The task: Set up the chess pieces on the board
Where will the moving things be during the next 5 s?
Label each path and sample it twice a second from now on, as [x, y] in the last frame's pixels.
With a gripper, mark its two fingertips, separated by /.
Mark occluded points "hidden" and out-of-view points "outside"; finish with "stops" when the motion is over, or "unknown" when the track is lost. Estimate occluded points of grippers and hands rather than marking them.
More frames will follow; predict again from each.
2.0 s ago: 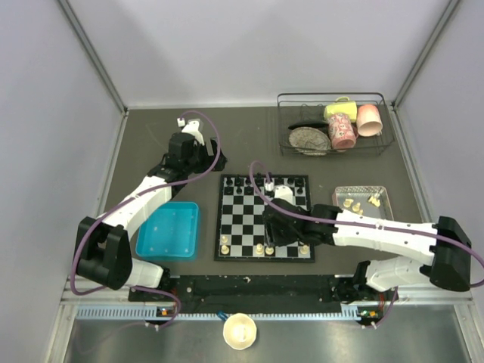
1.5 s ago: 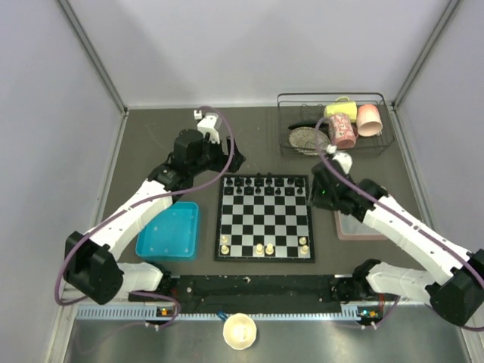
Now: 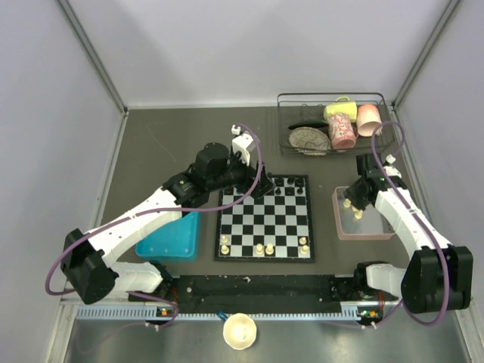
white chess knight: [348, 203] [348, 203] [348, 203] [348, 203] [348, 203] [349, 204] [349, 205] hidden [279, 188] [262, 207] [241, 231]
robot's left gripper: [258, 174]/[275, 185] [258, 174]/[275, 185] [258, 173]/[275, 185] [257, 173]/[274, 184] [257, 172]/[274, 184] [257, 172]/[274, 184] [257, 172]/[274, 184] [248, 164]/[267, 172] [221, 157]/[240, 158] [194, 161]/[213, 156] [173, 164]/[194, 156]
robot's right gripper: [348, 198]/[352, 202] [347, 197]/[352, 203] [348, 199]/[354, 207] [348, 199]/[355, 208] [348, 200]/[354, 208] [349, 202]/[352, 206] [350, 203]/[351, 204] [354, 170]/[355, 171] [290, 181]/[292, 180] [256, 211]/[257, 210] [241, 231]/[242, 230]

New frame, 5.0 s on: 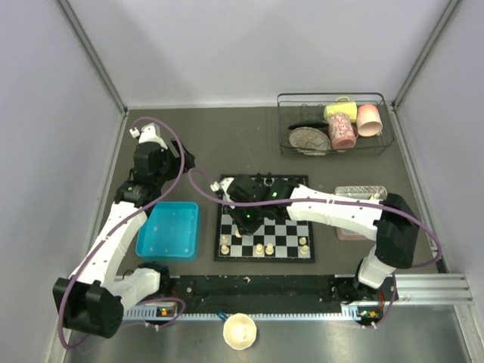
white chess knight: [239, 233] [241, 241] [241, 245] [237, 248] stops
robot's left gripper: [172, 165]/[192, 157] [159, 170]/[178, 159] [158, 171]/[178, 159] [158, 171]/[177, 159] [158, 171]/[177, 159] [158, 171]/[177, 159] [158, 171]/[177, 159] [157, 171]/[177, 159] [157, 171]/[177, 159] [158, 171]/[177, 159] [178, 164]/[198, 157]
robot's right gripper: [241, 232]/[242, 231] [242, 241]/[243, 240] [240, 246]/[242, 245] [238, 246]/[240, 245] [236, 247]/[237, 246] [235, 248]/[236, 247] [237, 250]/[238, 249] [235, 251]/[239, 249] [233, 251]/[240, 248] [232, 234]/[240, 231] [335, 185]/[343, 188]

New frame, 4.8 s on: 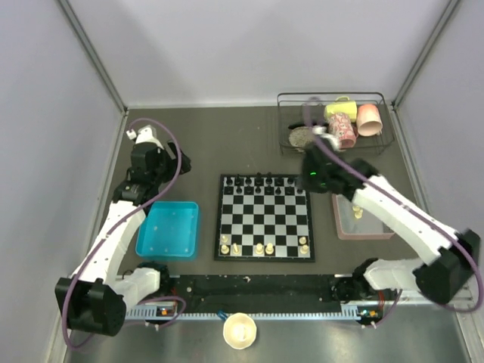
white chess bishop: [356, 207] [356, 207] [356, 207] [356, 207] [356, 207] [356, 207] [356, 207] [355, 199] [351, 176] [276, 196] [257, 218]
robot's left gripper: [169, 169]/[189, 160] [182, 164]/[203, 158] [182, 163]/[203, 157] [183, 163]/[203, 157] [182, 163]/[203, 157] [182, 162]/[202, 157] [181, 162]/[202, 157] [181, 162]/[202, 157] [181, 162]/[202, 156] [179, 162]/[200, 155] [172, 161]/[193, 154]
robot's right gripper: [297, 185]/[306, 186] [352, 198]/[358, 202] [354, 199]/[360, 202] [357, 202]/[364, 206] [357, 204]/[363, 207] [356, 204]/[361, 207] [356, 204]/[361, 206] [358, 203]/[360, 204] [356, 176]/[358, 177] [277, 191]/[279, 190] [258, 215]/[260, 214]

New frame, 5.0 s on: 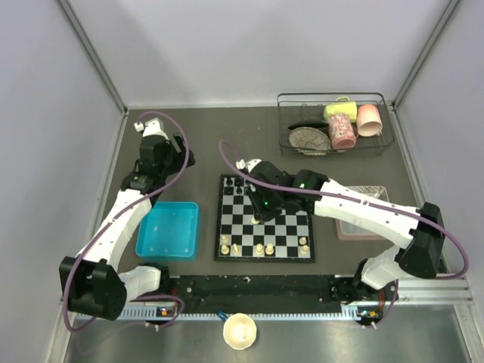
white chess bishop: [256, 219] [247, 237] [246, 244] [247, 248] stops
robot's right gripper: [257, 217]/[258, 216] [246, 235]/[248, 234] [247, 243]/[248, 242] [246, 245]/[248, 244] [248, 247]/[249, 246] [247, 248]/[249, 247] [246, 248]/[248, 247] [246, 249]/[249, 247] [244, 249]/[250, 246] [249, 226]/[255, 223] [330, 188]/[337, 190]

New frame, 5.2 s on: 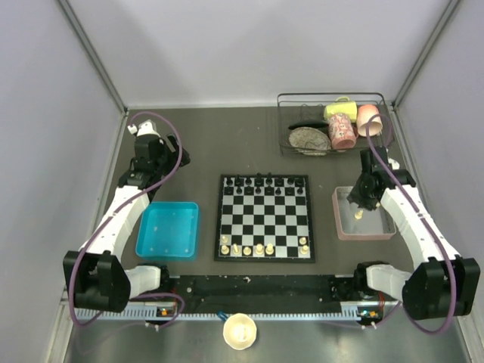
white chess bishop: [358, 215] [358, 215] [358, 215] [358, 215] [358, 214] [357, 211] [343, 199] [310, 193] [292, 226] [286, 243] [285, 247]
robot's left gripper: [168, 164]/[187, 154] [169, 164]/[188, 154] [169, 164]/[189, 155] [169, 164]/[189, 155] [169, 164]/[189, 155] [169, 164]/[189, 155] [170, 164]/[189, 155] [193, 163]/[213, 160] stops
robot's right gripper: [352, 202]/[358, 205] [358, 203]/[366, 208] [357, 208]/[365, 214] [357, 209]/[363, 214] [358, 209]/[362, 212] [359, 210]/[361, 211] [361, 187]/[363, 188] [306, 191]/[308, 191] [283, 228]/[284, 228] [285, 239]/[287, 239] [284, 243]/[286, 243]

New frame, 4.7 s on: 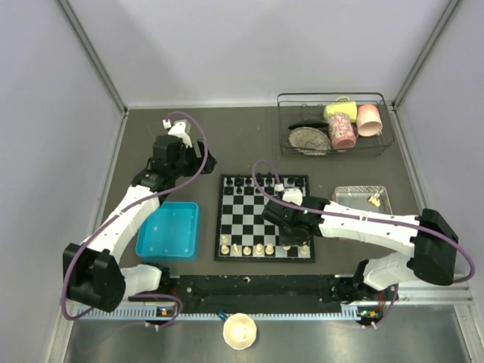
robot's left gripper: [195, 163]/[216, 161] [196, 163]/[216, 161] [196, 163]/[216, 161] [196, 163]/[216, 161] [195, 163]/[216, 161] [195, 163]/[216, 161] [195, 163]/[216, 161] [195, 163]/[216, 161] [196, 163]/[216, 161] [213, 162]/[232, 164] [212, 164]/[231, 166]
robot's right gripper: [286, 242]/[288, 242] [283, 244]/[285, 244] [281, 245]/[283, 245] [281, 248]/[283, 248] [281, 248]/[283, 248] [281, 248]/[283, 248] [280, 247]/[283, 247] [279, 246]/[286, 245] [326, 198]/[333, 201] [372, 191]/[378, 196] [370, 191]/[374, 197]

